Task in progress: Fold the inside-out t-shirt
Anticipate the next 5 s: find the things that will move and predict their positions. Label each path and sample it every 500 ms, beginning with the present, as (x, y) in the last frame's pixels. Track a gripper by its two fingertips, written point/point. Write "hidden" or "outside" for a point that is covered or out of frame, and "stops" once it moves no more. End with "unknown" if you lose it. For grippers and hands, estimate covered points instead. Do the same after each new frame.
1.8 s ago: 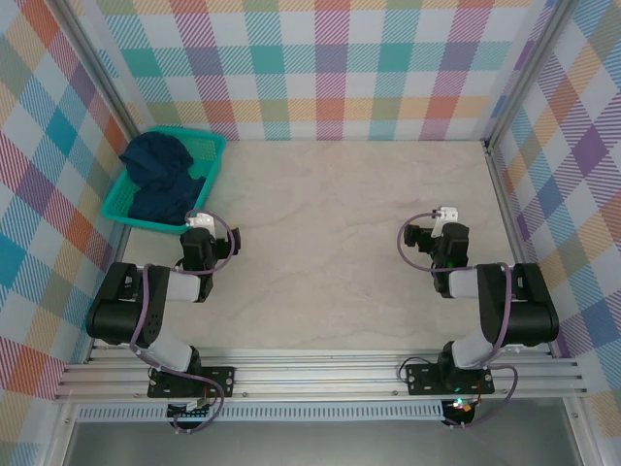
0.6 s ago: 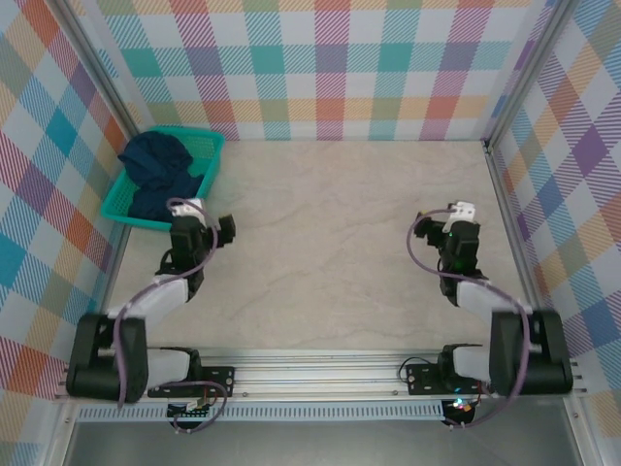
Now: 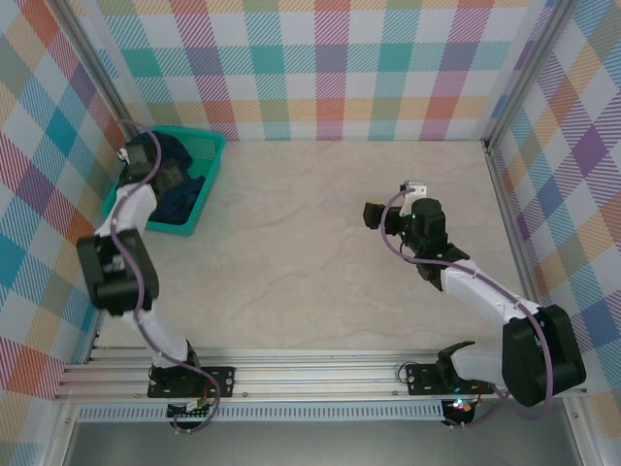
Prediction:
navy t-shirt: (161, 179) (162, 179) (166, 169) (224, 155) (307, 187) (338, 214) (339, 209) (339, 200) (331, 189) (319, 169) (315, 131)
robot's left gripper: (141, 188)/(171, 172) (148, 181)/(173, 173) (167, 167)/(169, 166) (204, 81)/(207, 81) (310, 143)/(328, 143) (279, 207)/(306, 207) (288, 216)/(305, 215) (303, 197)/(303, 197) (237, 123)/(237, 123) (201, 119)/(201, 119) (210, 131)/(210, 131)
robot's right gripper: (371, 203)/(402, 203) (368, 208)/(398, 209) (363, 209)/(392, 211) (370, 197)/(403, 197) (374, 208)/(406, 208) (346, 262)/(370, 261) (344, 266)/(352, 266) (368, 196)/(368, 196) (388, 129)/(388, 129) (393, 108)/(393, 108) (388, 123)/(388, 123)

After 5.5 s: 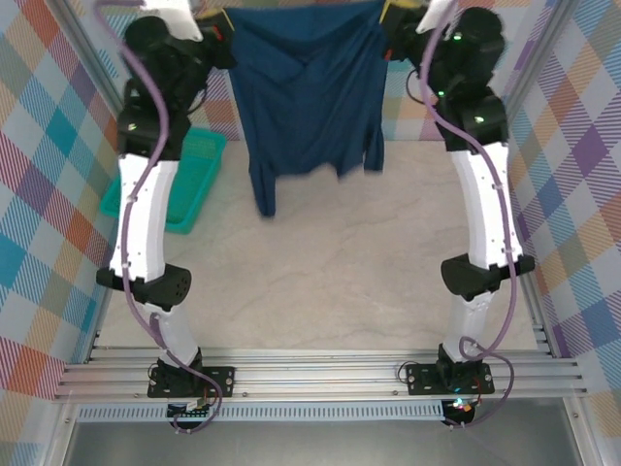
navy t-shirt: (310, 92) (324, 158) (333, 216) (333, 216) (333, 216) (333, 216) (332, 211) (332, 208) (332, 205) (330, 197) (328, 193)
robot's left gripper: (221, 13)/(221, 13) (259, 180)/(259, 180) (267, 252)/(289, 249) (285, 263)/(306, 266) (343, 286)/(348, 301) (349, 292)/(349, 292) (346, 271)/(346, 271) (328, 235)/(329, 235) (329, 220)/(329, 220) (326, 204)/(326, 204) (324, 205)/(324, 206)
robot's right gripper: (389, 3)/(389, 3) (406, 164)/(406, 164) (384, 238)/(407, 241) (363, 236)/(383, 238) (380, 234)/(400, 240) (389, 236)/(409, 243) (387, 245)/(407, 249) (341, 284)/(349, 279) (327, 250)/(331, 248) (328, 228)/(332, 225) (325, 223)/(329, 221)

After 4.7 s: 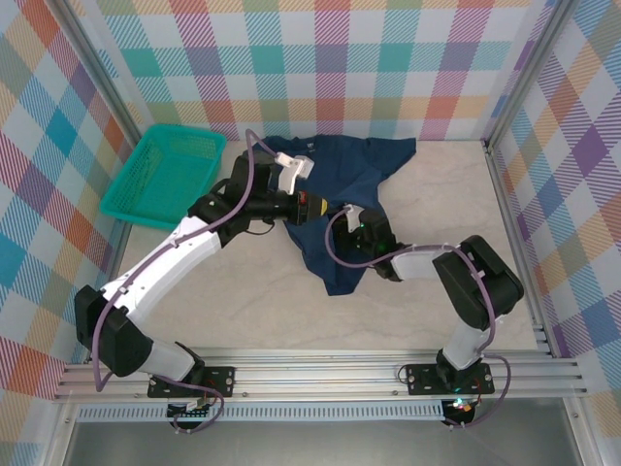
navy t-shirt: (329, 194) (328, 192) (327, 192) (325, 194) (321, 198) (316, 202) (307, 205) (302, 206) stops
robot's left gripper: (324, 205)/(324, 205) (328, 202)/(328, 202) (333, 197)/(333, 197) (303, 192)/(303, 192) (320, 181)/(320, 181) (325, 160)/(325, 160) (329, 165)/(329, 165) (301, 150)/(301, 150) (278, 208)/(301, 220) (293, 222)/(298, 225) (301, 190)/(301, 190)
robot's right gripper: (334, 225)/(339, 222) (318, 223)/(322, 221) (310, 224)/(318, 218) (329, 214)/(339, 208) (317, 207)/(331, 200) (308, 224)/(325, 210) (299, 215)/(317, 199) (308, 217)/(327, 200) (307, 223)/(326, 208) (306, 224)/(326, 209) (308, 234)/(326, 219)

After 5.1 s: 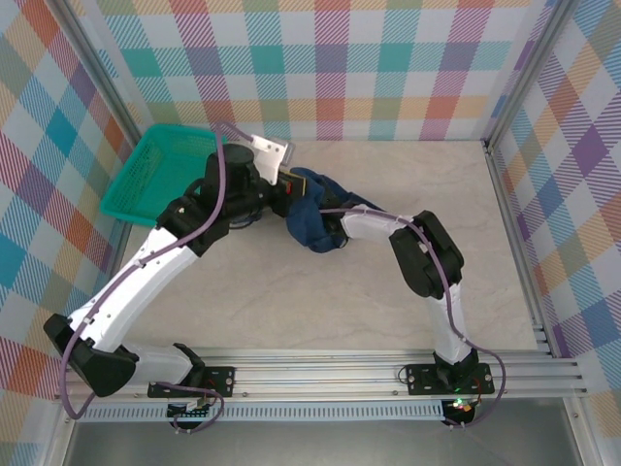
navy t-shirt: (302, 207) (289, 210) (288, 214) (289, 218) (290, 223) (285, 231) (300, 234) (314, 237) (323, 241) (321, 248) (320, 255)
robot's left gripper: (304, 180)/(304, 180) (321, 174)/(321, 175) (286, 173)/(286, 173) (236, 178)/(236, 178) (239, 205)/(239, 205) (259, 212)/(259, 212) (250, 247)/(253, 246) (259, 216)/(277, 212) (291, 207)/(291, 207) (253, 250)/(256, 248) (311, 260)/(330, 270)
robot's right gripper: (305, 233)/(322, 218) (293, 212)/(312, 194) (309, 233)/(318, 224) (317, 235)/(317, 235) (302, 209)/(302, 209) (295, 196)/(295, 196) (336, 142)/(337, 142) (326, 173)/(326, 173) (335, 178)/(335, 178) (362, 242)/(362, 242) (364, 249)/(364, 249)

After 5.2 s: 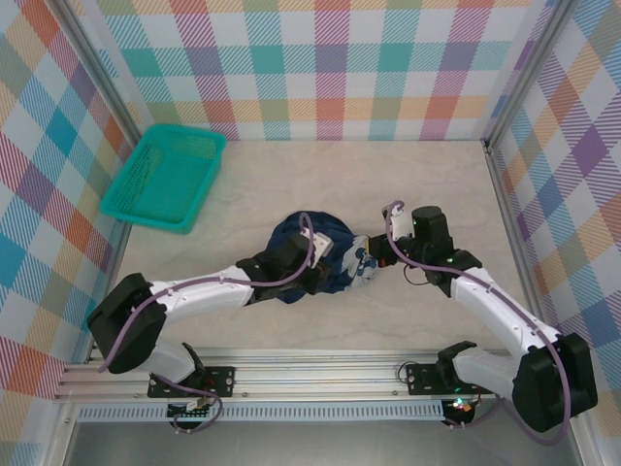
navy t-shirt: (319, 257) (312, 260) (306, 262) (299, 265) (295, 259) (278, 262) (278, 262) (289, 255) (290, 257) (292, 254) (294, 251)
robot's left gripper: (320, 265)/(323, 267) (283, 232)/(283, 232) (282, 228)/(282, 228) (276, 220)/(276, 220) (261, 200)/(261, 200) (267, 200)/(267, 200) (262, 201)/(262, 201) (270, 224)/(286, 225) (315, 242)/(326, 247) (318, 233)/(327, 236) (311, 216)/(311, 216)
robot's right gripper: (367, 242)/(367, 242) (370, 248)/(372, 248) (340, 258)/(356, 245) (324, 249)/(324, 249) (349, 243)/(355, 239) (312, 261)/(324, 243) (303, 212)/(303, 212) (318, 175)/(318, 175) (317, 181)/(317, 181) (321, 179)/(321, 179) (339, 166)/(339, 166)

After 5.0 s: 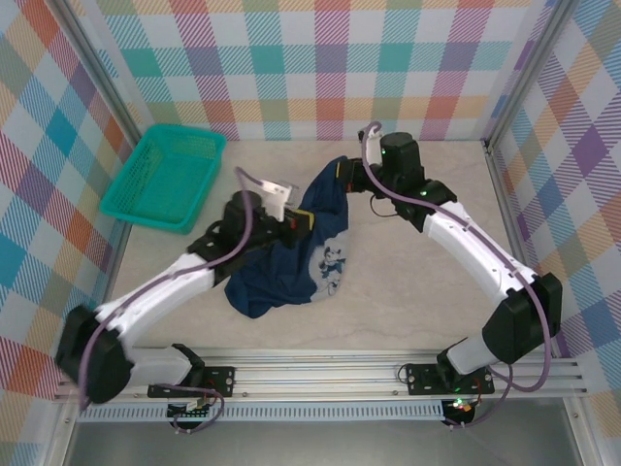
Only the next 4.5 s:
navy t-shirt: (294, 251) (317, 210) (356, 172) (353, 203) (340, 231) (338, 233) (338, 234) (338, 237) (339, 240) (337, 244)
robot's left gripper: (312, 217)/(312, 217) (300, 163)/(300, 163) (371, 137)/(371, 137) (320, 157)/(320, 157) (270, 204)/(270, 204) (267, 208)/(267, 208) (252, 229)/(252, 229) (261, 248)/(278, 252) (296, 253)/(303, 259) (313, 248)/(313, 248)
robot's right gripper: (339, 167)/(339, 167) (361, 103)/(361, 103) (368, 40)/(368, 39) (297, 91)/(304, 87) (317, 237)/(333, 225) (308, 263)/(315, 256) (327, 241)/(327, 241) (326, 247)/(326, 247) (328, 240)/(328, 240) (350, 238)/(361, 234)

